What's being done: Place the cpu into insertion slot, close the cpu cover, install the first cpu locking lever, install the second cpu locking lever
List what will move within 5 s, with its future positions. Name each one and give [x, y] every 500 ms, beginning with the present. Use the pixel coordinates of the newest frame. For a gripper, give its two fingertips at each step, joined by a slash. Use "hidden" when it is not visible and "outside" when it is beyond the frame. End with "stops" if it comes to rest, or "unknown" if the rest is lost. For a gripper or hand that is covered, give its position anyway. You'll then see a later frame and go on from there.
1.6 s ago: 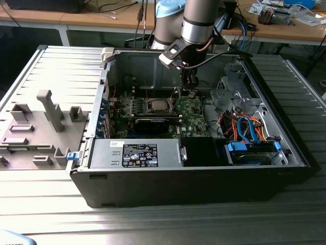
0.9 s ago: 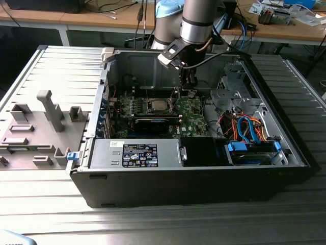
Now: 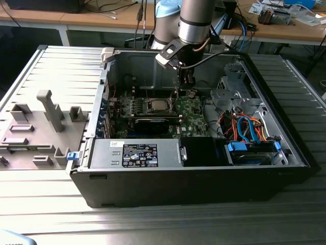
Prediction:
metal CPU socket cover: [173, 98] [172, 98] [172, 98] [171, 98] [169, 99] [165, 102] [161, 104] stops
gripper: [181, 95]/[181, 95] [181, 95]/[181, 95] [180, 95]/[180, 95] [179, 95]/[179, 95] [178, 95]/[178, 95] [177, 95]/[177, 95] [176, 95]/[176, 95] [175, 95]/[175, 95] stops

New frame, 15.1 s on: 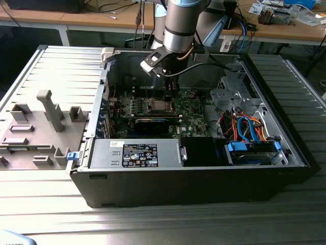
metal CPU locking lever: [166, 102] [165, 103] [163, 104] [162, 105] [160, 106] stops
gripper: [167, 101]/[167, 101] [165, 102]/[165, 101] [161, 102]/[161, 102] [157, 103]/[157, 103] [154, 104]/[154, 104] [154, 106]/[154, 106] [155, 106]/[155, 106] [158, 106]/[158, 105] [160, 103]/[160, 103] [160, 99]/[160, 99] [160, 97]/[160, 97]

